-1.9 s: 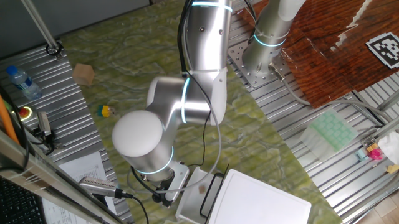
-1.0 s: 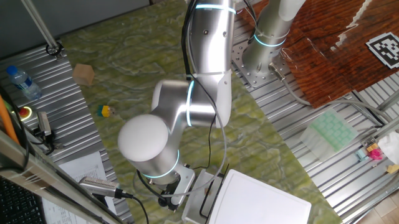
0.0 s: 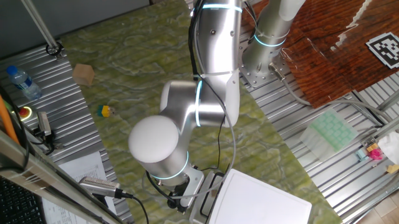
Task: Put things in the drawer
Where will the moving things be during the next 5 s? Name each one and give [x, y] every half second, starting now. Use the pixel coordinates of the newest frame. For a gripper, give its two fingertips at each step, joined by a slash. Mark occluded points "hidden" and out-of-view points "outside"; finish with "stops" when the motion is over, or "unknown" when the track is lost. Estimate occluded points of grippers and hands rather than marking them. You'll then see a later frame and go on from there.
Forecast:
white drawer with black handle: [216, 203] [221, 204] [224, 205] [227, 206] [231, 206] [233, 207] stops
gripper: [192, 187]/[189, 193] [195, 188]/[192, 194] [198, 189]/[195, 194] [202, 190]/[199, 195] [205, 189]/[202, 195] [206, 188]/[203, 193] [208, 188]/[205, 193] stops

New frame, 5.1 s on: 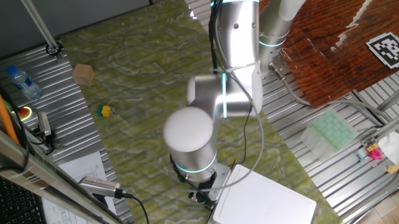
gripper: [209, 188]/[207, 194] [210, 189]/[207, 194] [210, 189]/[207, 194] [211, 187]/[207, 196] [211, 185]/[205, 196] [206, 182]/[200, 192] [200, 175]/[193, 185] [190, 172]/[186, 177] [185, 169]/[185, 169] [185, 170]/[185, 170] [190, 175]/[190, 175]

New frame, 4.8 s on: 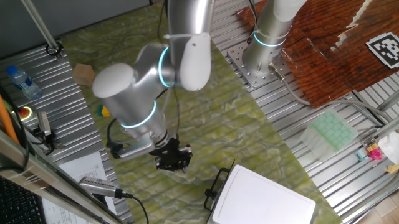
gripper: [186, 171]/[186, 171] [193, 177]/[193, 177] [203, 183]/[203, 183] [206, 185]/[206, 185] [205, 186]/[205, 186] [204, 188]/[204, 188] [205, 189]/[205, 189] [207, 189]/[207, 189] stops

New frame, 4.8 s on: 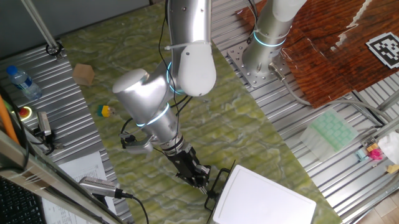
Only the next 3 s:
gripper: [209, 191]/[209, 191] [209, 191]/[209, 191] [201, 183]/[201, 183] [180, 161]/[180, 161] [165, 149]/[165, 149] [160, 137]/[160, 137] [158, 136]/[158, 136]

